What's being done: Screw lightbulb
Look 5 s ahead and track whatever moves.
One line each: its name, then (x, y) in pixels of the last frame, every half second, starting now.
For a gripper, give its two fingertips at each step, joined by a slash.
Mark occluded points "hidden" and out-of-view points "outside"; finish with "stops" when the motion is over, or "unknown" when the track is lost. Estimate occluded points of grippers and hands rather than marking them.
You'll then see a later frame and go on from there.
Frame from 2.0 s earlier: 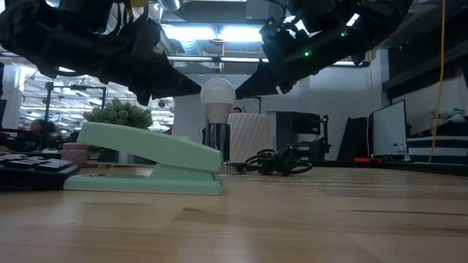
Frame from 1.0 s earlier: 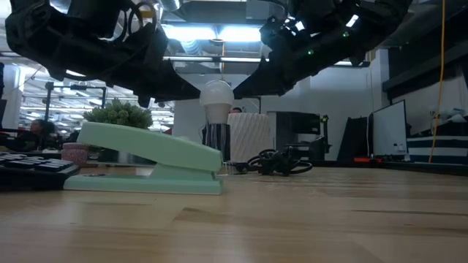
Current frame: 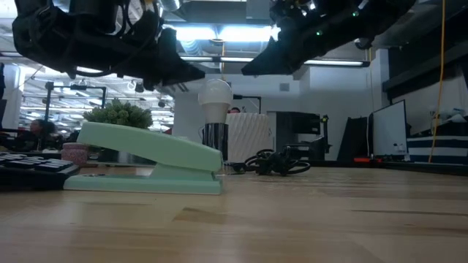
robot's left gripper: (204, 74)/(204, 74) (206, 70)/(206, 70) (202, 89)/(202, 88) (199, 92)/(199, 92) (199, 94)/(199, 94) (203, 64)/(203, 64) (201, 82)/(201, 82) (198, 93)/(198, 93) (197, 95)/(197, 95) (201, 58)/(201, 58) (199, 77)/(199, 76)
robot's right gripper: (243, 72)/(244, 73) (234, 84)/(235, 85) (229, 87)/(230, 88) (229, 88)/(230, 89) (227, 82)/(227, 83) (234, 69)/(235, 70) (231, 90)/(232, 90) (228, 88)/(229, 89) (227, 80)/(227, 82) (232, 70)/(233, 71) (231, 84)/(232, 84)

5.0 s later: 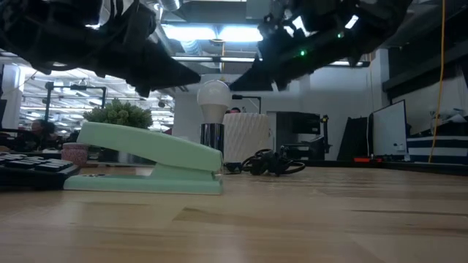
bundled black power cord: (265, 162) (265, 162) (260, 162) (259, 162) (259, 162) stops
robot's left gripper: (199, 78)/(199, 78) (200, 90)/(200, 90) (198, 97)/(198, 97) (197, 101)/(197, 101) (202, 69)/(202, 69) (195, 86)/(195, 86) (195, 92)/(195, 91) (193, 103)/(193, 103) (193, 89)/(193, 89) (197, 93)/(197, 93) (194, 98)/(195, 98)
robot's right gripper: (231, 86)/(232, 87) (229, 97)/(230, 97) (227, 94)/(227, 95) (226, 93)/(227, 95) (235, 76)/(236, 76) (229, 90)/(230, 91) (223, 90)/(224, 91) (219, 82)/(219, 84) (228, 82)/(229, 82) (225, 95)/(226, 95) (223, 95)/(224, 96)

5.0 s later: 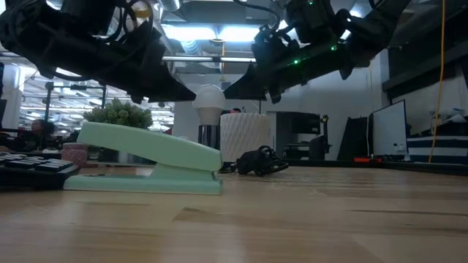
bundled black power cord: (255, 161) (256, 161) (256, 161) (256, 161) (255, 161) (255, 161) (255, 161) (255, 161) (253, 161) (243, 161) (243, 161)
robot's left gripper: (195, 98)/(195, 98) (194, 98)/(194, 98) (196, 71)/(197, 71) (197, 83)/(197, 83) (197, 94)/(197, 94) (191, 102)/(191, 101) (198, 72)/(198, 72) (197, 82)/(197, 82) (197, 95)/(197, 95) (191, 103)/(191, 103) (171, 137)/(171, 137)
robot's right gripper: (223, 95)/(224, 96) (219, 88)/(220, 89) (229, 69)/(230, 70) (227, 93)/(228, 94) (224, 91)/(225, 92) (221, 85)/(221, 87) (224, 62)/(225, 63) (228, 88)/(229, 89) (224, 93)/(225, 94) (221, 88)/(222, 89) (226, 94)/(226, 96)

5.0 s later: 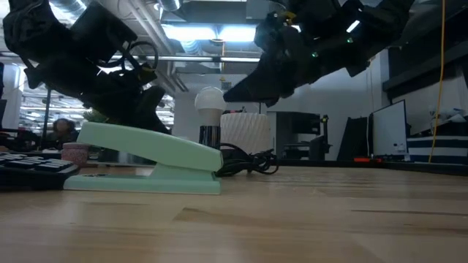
robot's left gripper: (171, 137)/(171, 137) (170, 138)/(170, 138) (169, 139)/(169, 139) (169, 139)/(169, 139) (169, 139)/(169, 139) (169, 139)/(169, 139) (169, 139)/(169, 139) (180, 134)/(180, 134) stops
robot's right gripper: (226, 94)/(226, 96) (231, 101)/(230, 103) (230, 101)/(230, 103) (230, 101)/(230, 103) (230, 101)/(230, 103) (230, 101)/(230, 103) (230, 101)/(230, 103) (230, 101)/(230, 102) (230, 100)/(229, 101) (229, 98)/(229, 101) (221, 81)/(222, 89)

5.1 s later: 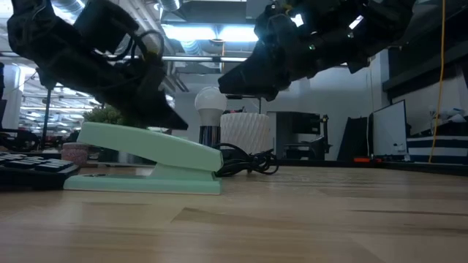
robot's left gripper: (186, 127)/(186, 127) (191, 97)/(191, 97) (189, 87)/(189, 87) (197, 101)/(197, 101) (198, 100)/(198, 100) (198, 97)/(198, 97) (199, 84)/(199, 84) (201, 63)/(201, 63) (198, 95)/(198, 95) (198, 95)/(198, 94) (201, 74)/(201, 74)
robot's right gripper: (221, 81)/(222, 89) (221, 85)/(221, 85) (224, 90)/(225, 90) (224, 91)/(224, 91) (225, 95)/(225, 95) (231, 103)/(231, 103) (231, 100)/(231, 100) (232, 52)/(232, 52) (223, 86)/(223, 86) (229, 96)/(229, 96) (232, 94)/(232, 94)

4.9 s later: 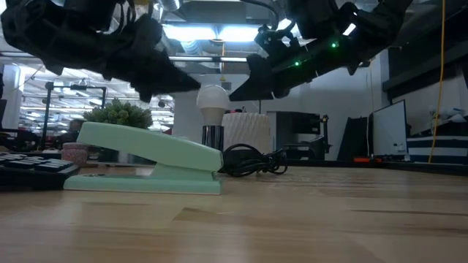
robot's left gripper: (199, 86)/(199, 86) (201, 67)/(201, 67) (199, 96)/(199, 96) (198, 95)/(198, 95) (199, 91)/(199, 91) (204, 59)/(204, 59) (197, 98)/(197, 98) (198, 96)/(198, 96) (195, 97)/(195, 97) (200, 76)/(200, 76) (201, 69)/(201, 69)
robot's right gripper: (231, 98)/(231, 98) (229, 52)/(229, 53) (221, 86)/(221, 87) (226, 99)/(226, 99) (230, 102)/(230, 102) (231, 70)/(231, 71) (224, 85)/(224, 85) (225, 101)/(225, 101) (227, 101)/(227, 101) (229, 94)/(229, 94) (228, 60)/(229, 60)

